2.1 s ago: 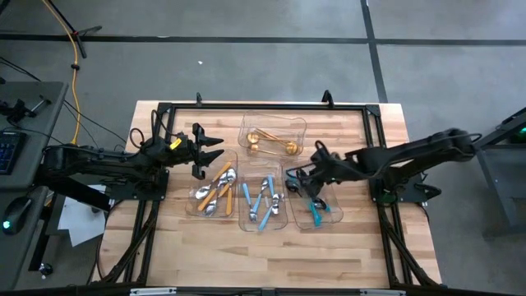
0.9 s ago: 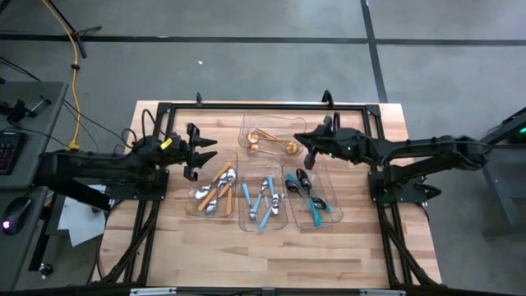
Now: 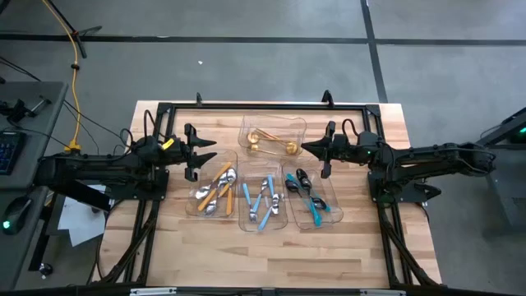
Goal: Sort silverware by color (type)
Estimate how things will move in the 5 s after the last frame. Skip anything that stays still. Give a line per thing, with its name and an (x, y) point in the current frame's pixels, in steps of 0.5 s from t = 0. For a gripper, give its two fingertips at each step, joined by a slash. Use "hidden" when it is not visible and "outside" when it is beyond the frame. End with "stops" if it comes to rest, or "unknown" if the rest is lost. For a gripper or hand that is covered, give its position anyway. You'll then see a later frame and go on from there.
robot's left gripper: (217, 143)/(217, 152) (217, 143)/(217, 153) (216, 145)/(216, 154) (222, 166)/(220, 176) (220, 171)/(218, 178) (219, 175)/(219, 175) (211, 173)/(211, 173) (207, 173)/(207, 173) (210, 175)/(210, 175) stops

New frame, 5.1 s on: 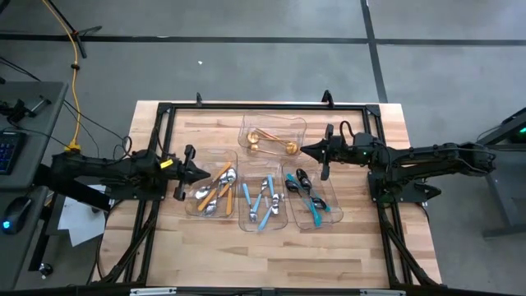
robot's left gripper: (211, 176)/(211, 176) (211, 177)/(211, 177) (211, 177)/(211, 177) (207, 174)/(207, 174) (199, 170)/(199, 170) stops
robot's right gripper: (300, 148)/(300, 148) (300, 148)/(300, 148) (300, 148)/(300, 148) (300, 148)/(300, 148) (300, 148)/(300, 148) (300, 149)/(300, 149) (322, 148)/(322, 148) (335, 151)/(335, 151) (332, 158)/(332, 158) (328, 166)/(328, 166) (326, 172)/(326, 172)

